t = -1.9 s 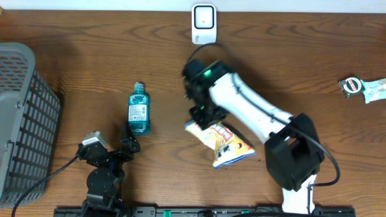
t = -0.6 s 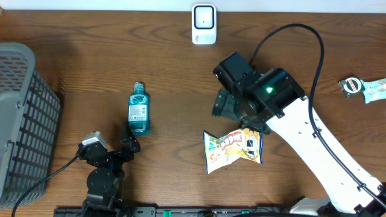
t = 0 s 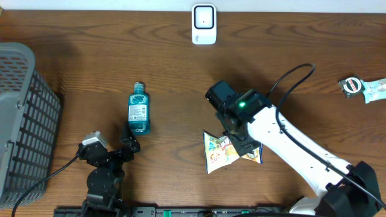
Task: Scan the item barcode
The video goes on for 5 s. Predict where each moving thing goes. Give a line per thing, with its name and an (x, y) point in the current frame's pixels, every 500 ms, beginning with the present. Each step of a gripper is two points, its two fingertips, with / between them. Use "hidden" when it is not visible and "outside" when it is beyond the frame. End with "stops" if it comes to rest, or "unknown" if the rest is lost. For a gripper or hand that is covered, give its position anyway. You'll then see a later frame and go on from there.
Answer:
yellow snack bag: (232, 148) (232, 149) (237, 155) (222, 161) (215, 149) (218, 142) (229, 147) (241, 153) (242, 126) (241, 106) (241, 106)
robot's right gripper: (228, 120)/(243, 147) (229, 127)/(238, 146) (237, 148)/(239, 150) (220, 159)/(222, 161) (207, 143)/(208, 146) (210, 135)/(211, 138) (221, 140)/(222, 142) (239, 158)/(239, 159) (238, 107)/(245, 120) (228, 101)/(251, 111) (205, 116)/(234, 101)

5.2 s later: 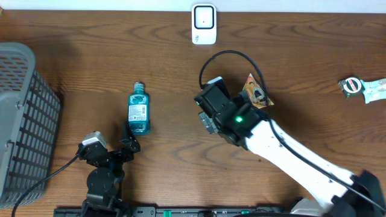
yellow snack bag: (241, 106) (239, 105) (230, 99) (223, 103) (228, 105) (229, 105) (225, 115) (218, 132) (203, 127) (211, 115) (224, 71)
robot's right gripper: (211, 114)/(239, 100) (217, 124)/(239, 109) (226, 121)/(226, 121) (217, 126)/(217, 126) (211, 126)/(234, 109) (205, 126)/(226, 109) (220, 119)/(220, 119) (209, 133)/(209, 133) (197, 125)/(197, 125) (203, 115)/(203, 115) (217, 65)/(217, 65)

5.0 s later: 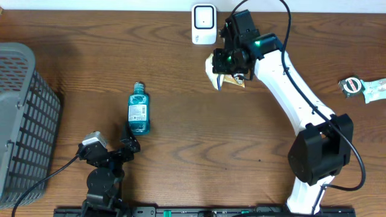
yellow snack bag: (224, 71) (235, 30) (229, 15) (218, 9) (232, 30) (243, 47) (243, 47) (242, 50) (249, 55) (297, 65) (356, 71)
small dark green box with round label: (351, 86) (351, 86) (351, 86) (351, 86) (351, 86) (351, 86) (351, 86) (351, 86) (351, 86) (352, 88) (359, 94)
robot's right gripper: (217, 65)/(217, 65) (224, 23)/(224, 23) (215, 9)/(215, 9) (203, 5)/(203, 5) (258, 7)/(258, 7) (254, 48)/(271, 44) (249, 37)/(263, 50) (233, 33)/(246, 52) (246, 53)/(246, 53) (308, 59)/(310, 61) (364, 68)/(380, 84)

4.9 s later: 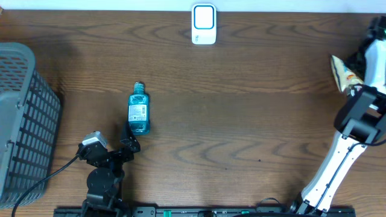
blue mouthwash bottle: (139, 110) (139, 110) (139, 110) (139, 110) (141, 111) (149, 110) (180, 107) (223, 105) stops
robot's right gripper: (359, 68)/(374, 82) (365, 16)/(385, 40) (198, 45)/(224, 47) (132, 94)/(156, 80) (131, 107)/(153, 91) (151, 118)/(170, 103) (183, 119)/(198, 109) (212, 106)/(235, 100) (215, 90)/(241, 86) (209, 94)/(230, 89) (211, 99)/(222, 96)

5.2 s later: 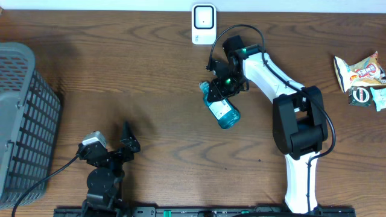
blue mouthwash bottle: (220, 107) (220, 108) (213, 112) (211, 113) (211, 113) (211, 113) (210, 113) (206, 118) (205, 121) (205, 115) (202, 89)
robot's right gripper: (210, 99)/(218, 97) (212, 100)/(218, 98) (201, 110)/(212, 105) (202, 111)/(215, 104) (193, 102)/(213, 93) (197, 107)/(211, 100) (202, 108)/(210, 104) (191, 118)/(196, 115) (191, 119)/(194, 117) (190, 118)/(193, 116) (194, 89)/(198, 84)

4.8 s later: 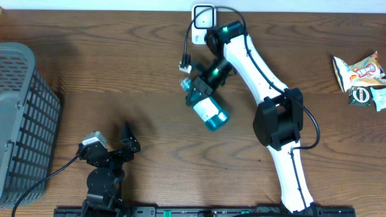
blue mouthwash bottle: (205, 106) (198, 64) (201, 24) (216, 25) (276, 35) (323, 60) (330, 68) stops
robot's right gripper: (189, 102)/(192, 99) (189, 56)/(194, 50) outside (202, 10)/(205, 5) (273, 21)/(277, 16) (331, 55)/(343, 49) (325, 6)/(359, 5) outside (326, 14)/(382, 19) (359, 43)/outside outside

